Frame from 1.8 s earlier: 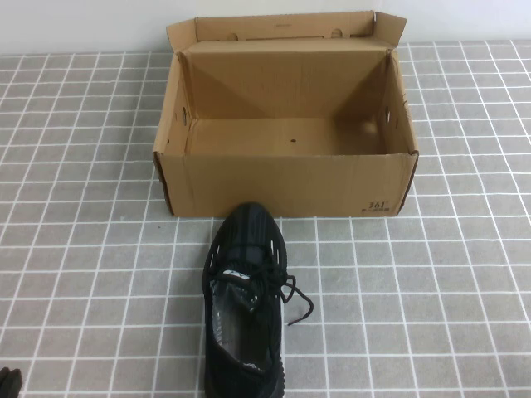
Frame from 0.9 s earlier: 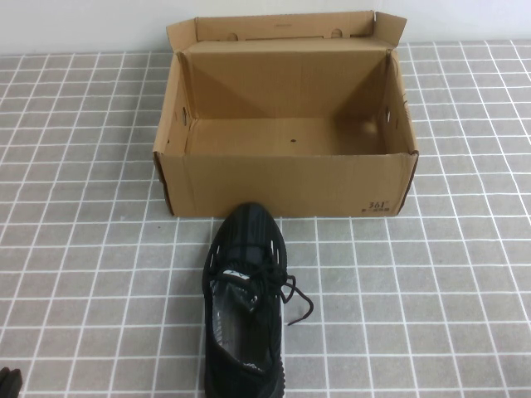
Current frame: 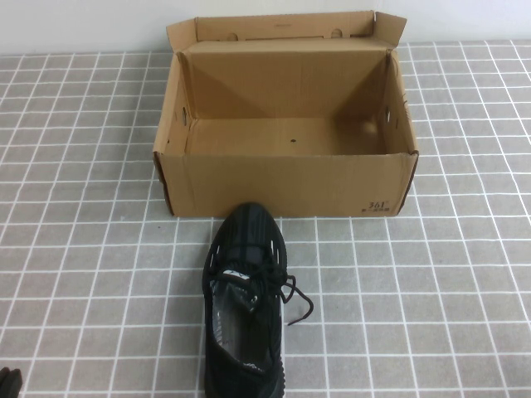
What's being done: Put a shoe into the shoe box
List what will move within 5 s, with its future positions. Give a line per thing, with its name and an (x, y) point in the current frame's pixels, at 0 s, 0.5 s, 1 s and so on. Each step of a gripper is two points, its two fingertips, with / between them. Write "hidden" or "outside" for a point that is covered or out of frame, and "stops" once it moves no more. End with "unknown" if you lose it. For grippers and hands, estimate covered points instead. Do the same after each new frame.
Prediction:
black sneaker: (245, 305) (245, 305) (245, 305) (245, 305) (245, 305) (245, 305) (245, 305) (245, 305) (245, 305) (245, 305) (255, 318)
robot's right gripper: outside outside outside outside (405, 284)/(405, 284) (280, 338)/(280, 338) (251, 307)/(271, 273) (236, 302)/(256, 261) (234, 291)/(252, 250) (237, 284)/(250, 257) (256, 278)/(256, 277)

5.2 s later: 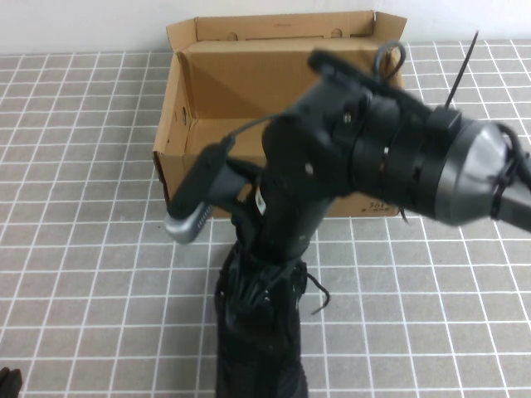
black sneaker: (261, 325) (230, 290) (262, 246) (263, 214) (248, 201) (245, 158) (255, 139) (268, 128) (276, 120) stops
robot's left gripper: (10, 376)/(10, 376) (10, 376)/(10, 376) (10, 376)/(10, 376) (10, 376)/(10, 376) outside outside (98, 190)/(98, 190) (151, 105)/(151, 105) (151, 79)/(151, 79) (214, 127)/(214, 127) (222, 119)/(258, 169)
robot's right gripper: (255, 271)/(256, 270) (230, 220)/(231, 218) (252, 166)/(253, 164) (267, 138)/(268, 136) (259, 132)/(260, 131) (270, 70)/(272, 69) (279, 75)/(281, 75) (273, 70)/(274, 69) (300, 61)/(302, 61) stops

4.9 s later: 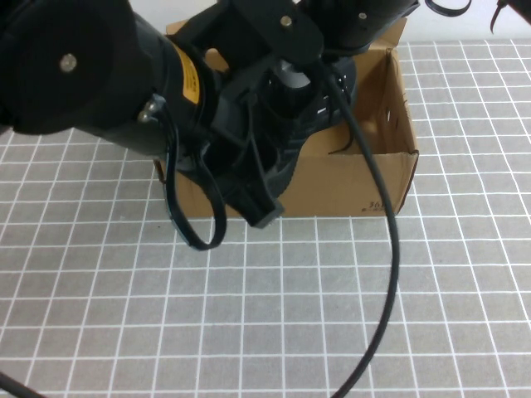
black sneaker: (278, 118) (278, 119) (277, 114) (276, 110) (277, 109) (278, 108) (265, 103) (251, 93) (241, 83) (249, 40) (274, 96)
robot's left gripper: (237, 133)/(256, 161) (204, 114)/(248, 186) (246, 95)/(304, 154) (215, 73)/(278, 115) (233, 95)/(289, 137) (247, 100)/(281, 128) (250, 101)/(253, 104) (248, 90)/(250, 92) (228, 74)/(230, 76) (249, 10)/(250, 11) (275, 65)/(277, 66)
robot's right gripper: (302, 62)/(303, 61) (302, 62)/(303, 61) (299, 57)/(300, 56) (296, 55)/(297, 54) (292, 54)/(293, 54) (291, 54)/(292, 54) (289, 55)/(291, 55) (300, 50)/(328, 37) (387, 23)/(417, 3) (423, 13)/(442, 6) (416, 14)/(434, 8)

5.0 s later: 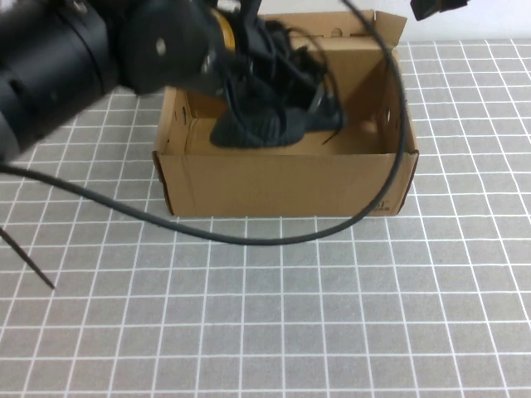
black sneaker: (274, 96) (274, 62) (281, 57) (283, 65) (278, 69) (278, 74) (281, 79) (284, 84) (285, 86) (276, 105) (268, 125)
robot's left gripper: (275, 65)/(277, 66) (243, 7)/(244, 8) (243, 30)/(244, 32) (244, 17)/(245, 18) (244, 43)/(245, 44) (248, 60)/(248, 61) (253, 51)/(253, 52) (256, 63)/(256, 64) (256, 67)/(256, 68) (253, 63)/(254, 68) (244, 27)/(251, 53)
robot's right gripper: (416, 14)/(434, 8) (413, 22)/(426, 15) (415, 19)/(415, 19) (417, 20)/(419, 17) (425, 18)/(425, 17) (423, 18)/(423, 18) (416, 19)/(416, 19) (410, 20)/(410, 20) (403, 21)/(404, 21) (395, 21)/(395, 21) (381, 21)/(381, 21)

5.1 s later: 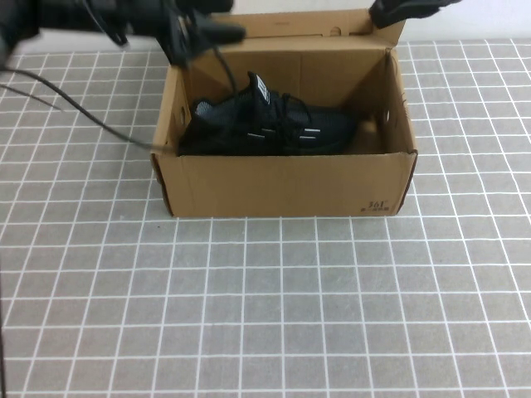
black sneaker: (267, 129) (267, 129) (267, 129) (267, 129) (267, 129) (267, 129) (269, 126) (276, 127) (286, 131) (295, 134) (295, 134)
robot's left gripper: (235, 5)/(244, 30) outside outside outside outside outside outside outside (159, 53)/(159, 53) (209, 36)/(209, 36) (231, 90)/(262, 92)
robot's right gripper: (374, 22)/(374, 22) (276, 86)/(293, 78) (238, 71)/(268, 65) (239, 91)/(266, 83) (242, 100)/(268, 91) (256, 107)/(269, 102) (262, 100)/(262, 100) (270, 75)/(271, 74) (258, 85)/(268, 82) (290, 88)/(303, 83) outside

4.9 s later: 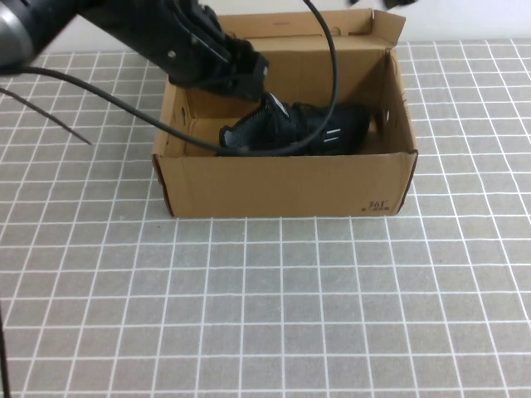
black sneaker: (295, 134) (295, 134) (295, 134) (296, 134) (301, 132) (302, 130) (294, 123) (293, 117) (294, 117) (297, 122) (297, 122)
robot's left gripper: (230, 80)/(255, 86) (268, 101)/(300, 87) (276, 102)/(305, 87) (274, 122)/(302, 109) (286, 115)/(302, 107) (305, 107)/(305, 107) (300, 82)/(300, 82) (298, 69)/(298, 69) (297, 57)/(297, 57) (298, 68)/(298, 68) (293, 68)/(311, 69)
robot's right gripper: (388, 3)/(389, 3) outside outside outside outside outside outside outside stops

